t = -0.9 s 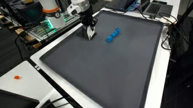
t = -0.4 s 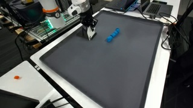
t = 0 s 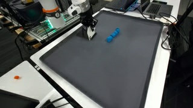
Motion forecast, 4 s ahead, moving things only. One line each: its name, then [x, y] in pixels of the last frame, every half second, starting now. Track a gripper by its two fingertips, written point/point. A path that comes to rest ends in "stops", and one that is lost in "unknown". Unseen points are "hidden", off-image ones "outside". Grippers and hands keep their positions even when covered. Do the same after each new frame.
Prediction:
gripper: [92, 31]/[93, 31] [90, 31]/[94, 31] [88, 29]/[98, 29] [86, 28]/[98, 27] [85, 23]/[98, 22] [88, 17]/[100, 13] [94, 14]/[103, 8] [100, 13]/[107, 6] [103, 12]/[109, 5]

